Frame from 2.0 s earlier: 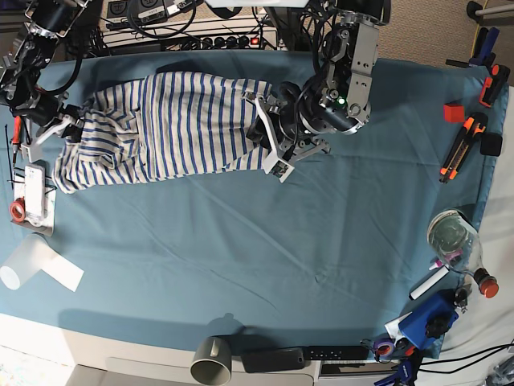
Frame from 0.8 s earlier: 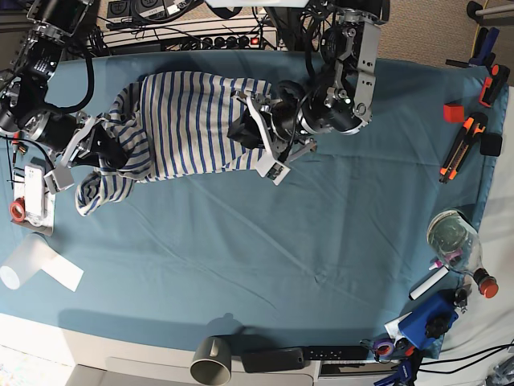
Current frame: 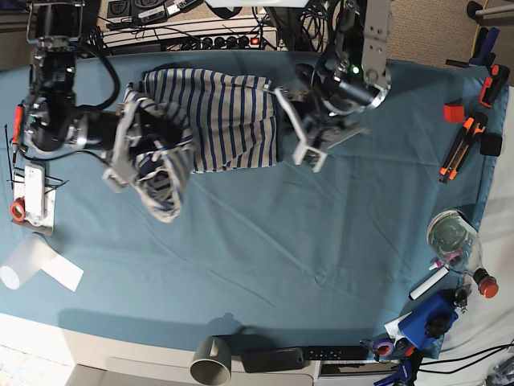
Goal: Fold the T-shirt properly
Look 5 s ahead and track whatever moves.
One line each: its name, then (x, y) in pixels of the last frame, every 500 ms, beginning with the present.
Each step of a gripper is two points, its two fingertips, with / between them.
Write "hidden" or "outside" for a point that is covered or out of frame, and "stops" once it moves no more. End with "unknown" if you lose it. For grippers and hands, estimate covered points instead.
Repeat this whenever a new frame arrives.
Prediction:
blue and white striped T-shirt: (201, 128) (205, 124) (210, 120) (214, 117) stops
robot's left gripper: (301, 140)/(288, 135) (320, 133)/(306, 128) (320, 137)/(306, 132) (320, 137)/(306, 132) (320, 138)/(306, 134) (313, 137)/(299, 133) (264, 132)/(250, 123) (226, 91)/(222, 86) (210, 104)/(208, 101) (232, 96)/(231, 95) (254, 97)/(253, 97)
robot's right gripper: (180, 128)/(178, 131) (199, 101)/(198, 104) (220, 75)/(219, 79) (224, 84)/(223, 94) (234, 89)/(234, 100) (182, 186)/(181, 187) (145, 182)/(144, 183) (140, 188)/(139, 189) (136, 189)/(135, 190) (134, 192)/(133, 193) (148, 180)/(147, 181)

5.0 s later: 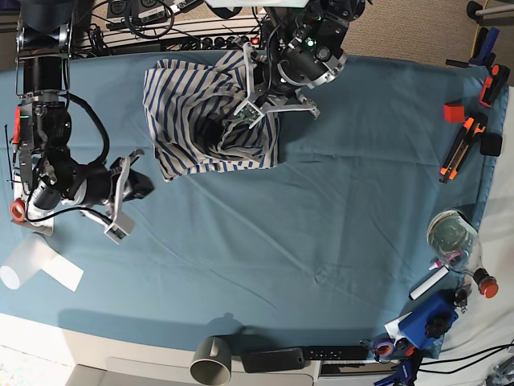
robot's left gripper: (254, 97)/(253, 97) (281, 90)/(280, 89) (236, 100)/(234, 99) (228, 106)/(227, 105) (260, 101)/(259, 100) (264, 101)/(263, 100) (263, 103)/(262, 103) (270, 137)/(269, 137) (185, 113)/(184, 112) (191, 131)/(190, 130) (200, 136)/(200, 135)
robot's right gripper: (148, 180)/(147, 181) (159, 176)/(158, 177) (156, 176)/(155, 177) (152, 176)/(152, 177) (165, 175)/(164, 176) (167, 157)/(167, 157) (189, 170)/(189, 170) (192, 187)/(192, 187) (190, 184)/(190, 185) stops

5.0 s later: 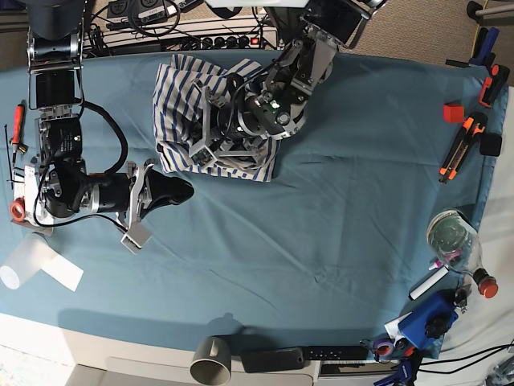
robot's left gripper: (200, 136)/(200, 135) (214, 160)/(213, 160) (228, 159)/(227, 158) (240, 187)/(239, 187) (277, 211)/(276, 210) (378, 203)/(377, 203) (414, 165)/(413, 164) (413, 140)/(412, 140) (410, 114)/(409, 113) (408, 84)/(407, 84) (400, 47)/(399, 47)
robot's right gripper: (187, 184)/(187, 184) (187, 184)/(187, 184) (187, 184)/(187, 184) (169, 204)/(169, 205) (116, 227)/(116, 227) (104, 219)/(104, 219) (104, 219)/(103, 220) (65, 189)/(65, 189) (103, 137)/(103, 137) (123, 76)/(123, 77) (134, 25)/(134, 25)

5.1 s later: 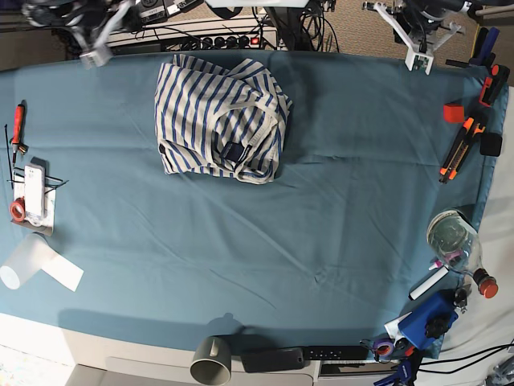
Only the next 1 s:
robot's left gripper: (399, 43)/(398, 43) (393, 13)/(392, 13) outside
robot's right gripper: (144, 12)/(144, 12) outside outside

